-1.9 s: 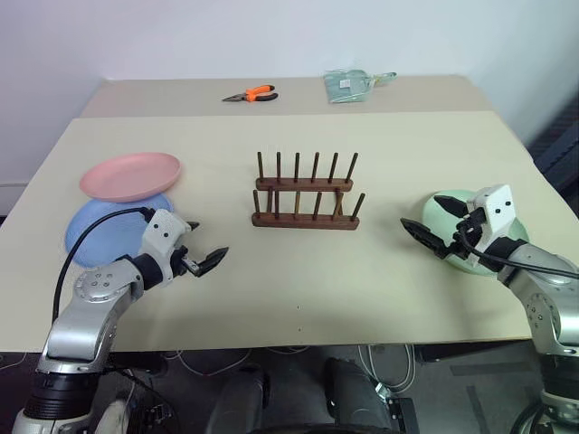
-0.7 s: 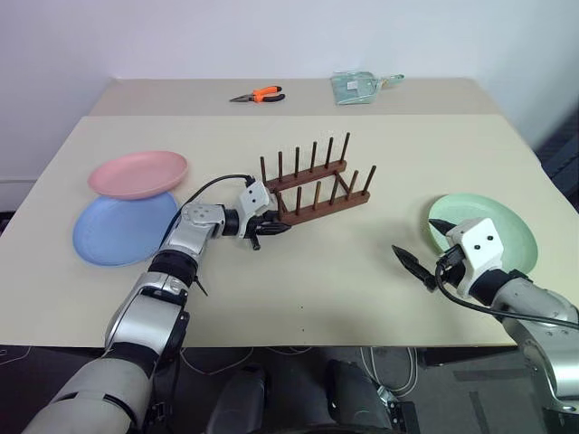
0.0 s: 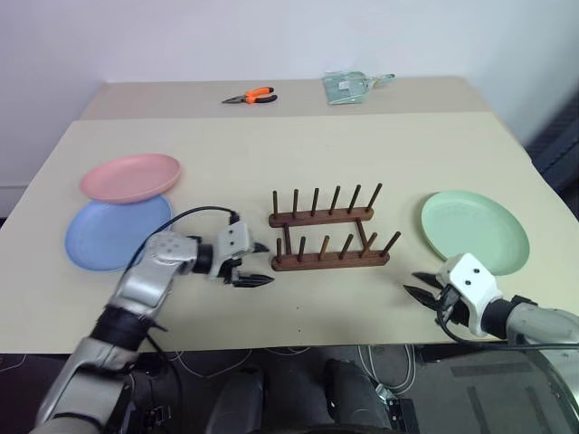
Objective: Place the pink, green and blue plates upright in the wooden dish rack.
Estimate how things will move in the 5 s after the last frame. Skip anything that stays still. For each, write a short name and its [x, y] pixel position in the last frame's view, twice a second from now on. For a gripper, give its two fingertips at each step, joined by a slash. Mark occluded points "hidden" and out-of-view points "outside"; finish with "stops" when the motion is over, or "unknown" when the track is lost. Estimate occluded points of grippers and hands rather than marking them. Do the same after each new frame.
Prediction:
wooden dish rack: [331, 232] [338, 226] [331, 203] [333, 198] stops
pink plate: [131, 177] [145, 174] [133, 177] [135, 175] [142, 167] [214, 90] [320, 100] [372, 98] [401, 88] [385, 141] [388, 168]
blue plate: [119, 230] [131, 223] [121, 228] [123, 226] [126, 225] [124, 224] [124, 224] [123, 224] stops
left gripper: [275, 279]/[270, 250] [302, 269]/[299, 260] [263, 237]/[245, 224] [150, 188]/[137, 180] [118, 177]/[111, 172] [179, 132]/[174, 128] [264, 131]/[261, 124] [277, 119]/[268, 108] [269, 231]/[245, 208] [283, 255]/[263, 227] [309, 267]/[291, 236]
right gripper: [403, 286]/[412, 273] [371, 262]/[381, 256] [356, 251]/[379, 230] [341, 252]/[366, 225] [338, 253]/[364, 224] [334, 212]/[364, 168] [330, 186]/[333, 166] [356, 152]/[354, 144] [403, 82]/[405, 75] [399, 119]/[405, 114] [443, 141]/[465, 139]

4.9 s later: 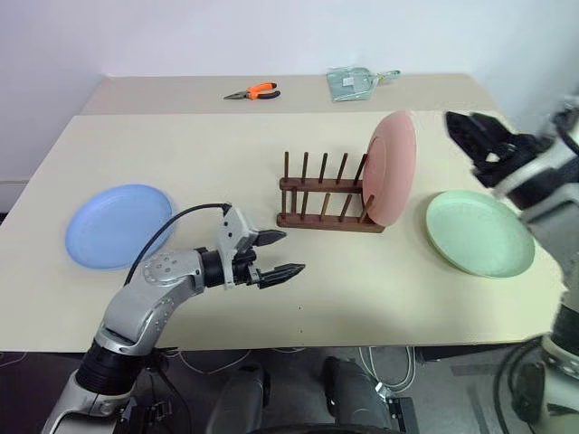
green plate: [479, 233] [478, 232] [513, 146] [394, 118] [343, 139] [336, 164] stops
blue plate: [119, 227] [118, 228] [121, 227] [123, 226] [118, 227] [112, 230] [118, 227] [113, 224] [121, 221] [122, 220] [216, 140]
left gripper: [306, 265]/[288, 234] [320, 277]/[305, 242] [316, 274]/[300, 241] [281, 246]/[260, 219] [269, 235]/[246, 210] [219, 201]/[188, 190] [72, 217]/[38, 222] [103, 246]/[97, 239] [101, 210]/[90, 201] [98, 239]/[92, 231] [171, 147]/[169, 140]
right gripper: [446, 113]/[470, 113] [432, 254]/[445, 242] [475, 165]/[481, 159] [384, 107]/[386, 100] [341, 99]/[342, 93] [329, 97]/[360, 64] [267, 186]/[291, 132] [262, 198]/[283, 146] [267, 196]/[289, 146] [264, 199]/[284, 148] [251, 204]/[258, 152]

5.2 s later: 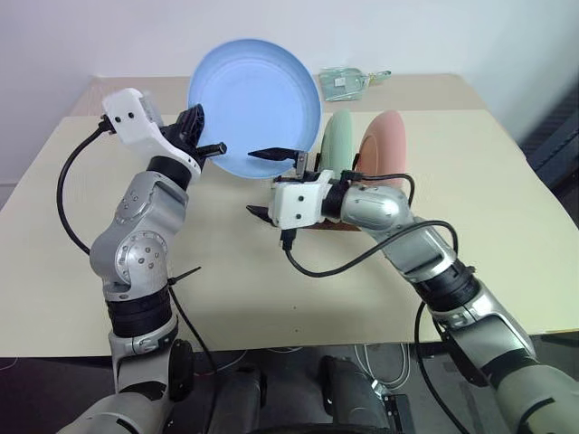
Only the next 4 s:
blue plate: [254, 108] [259, 106] [258, 38] [279, 92] [289, 125] [287, 134] [288, 153] [291, 167] [293, 167]
left gripper: [200, 110]/[200, 104] [201, 96]/[197, 82] [141, 145]/[103, 143] [211, 205]/[183, 194] [256, 244]/[233, 227] [258, 246]/[237, 228] [261, 244]/[239, 226] [245, 240]/[223, 223] [220, 236]/[198, 220]
right gripper: [246, 206]/[247, 154] [250, 175]/[247, 167] [230, 87]/[246, 79] [267, 94]/[273, 87] [285, 97]/[286, 90] [282, 99]/[283, 93] [284, 103]/[293, 91] [358, 142]/[389, 116] [438, 228]/[465, 206]

